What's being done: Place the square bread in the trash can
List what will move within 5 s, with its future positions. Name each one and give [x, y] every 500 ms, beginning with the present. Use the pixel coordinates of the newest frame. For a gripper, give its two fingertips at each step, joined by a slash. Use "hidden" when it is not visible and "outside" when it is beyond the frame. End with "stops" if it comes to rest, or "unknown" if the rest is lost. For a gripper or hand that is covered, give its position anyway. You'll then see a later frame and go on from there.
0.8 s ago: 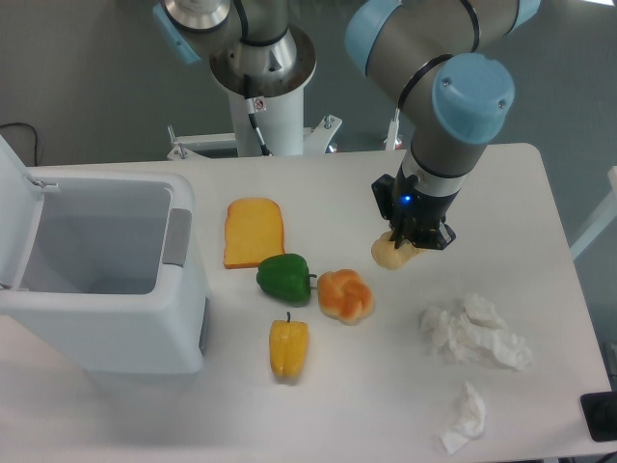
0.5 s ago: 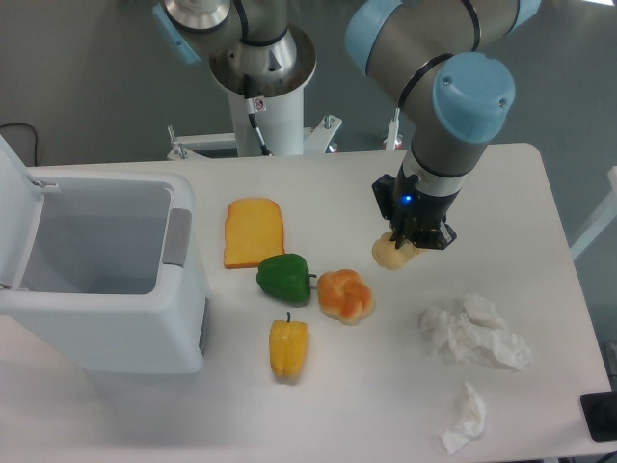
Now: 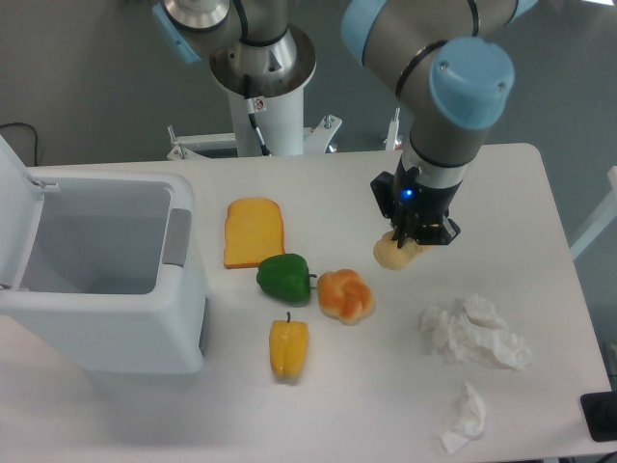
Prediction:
pale tan bread piece: [399, 250] [370, 239] [338, 226] [281, 208] [186, 204] [100, 201] [64, 196] [55, 189] [53, 184] [50, 178] [55, 184]
gripper: [402, 246]/[402, 246] [383, 226]/[383, 226] [331, 221]/[331, 221] [276, 198]/[276, 198] [177, 197]/[175, 196] [82, 187]/[72, 182] [84, 204]/[49, 184] [92, 208]/[42, 180] [100, 208]/[36, 170] [102, 209]/[35, 168] [104, 211]/[37, 170]

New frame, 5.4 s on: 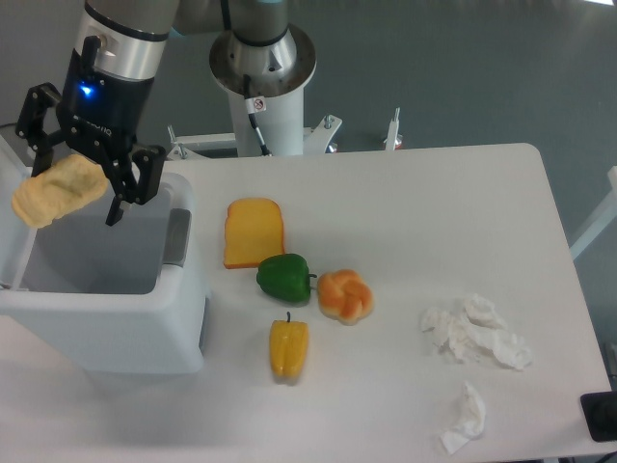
pale tan bread piece: [60, 190] [76, 207] [101, 218] [118, 221] [125, 220] [125, 219] [114, 224] [110, 228] [114, 229] [106, 226] hidden
gripper: [111, 220]/[44, 180] [122, 231]/[56, 194] [154, 247]/[89, 211] [167, 248]/[101, 213] [183, 248]/[116, 215] [177, 240]/[110, 207] [165, 247]/[100, 213] [164, 251]/[99, 216] [172, 249]/[107, 214] [170, 239]/[104, 204] [166, 219]/[100, 185]

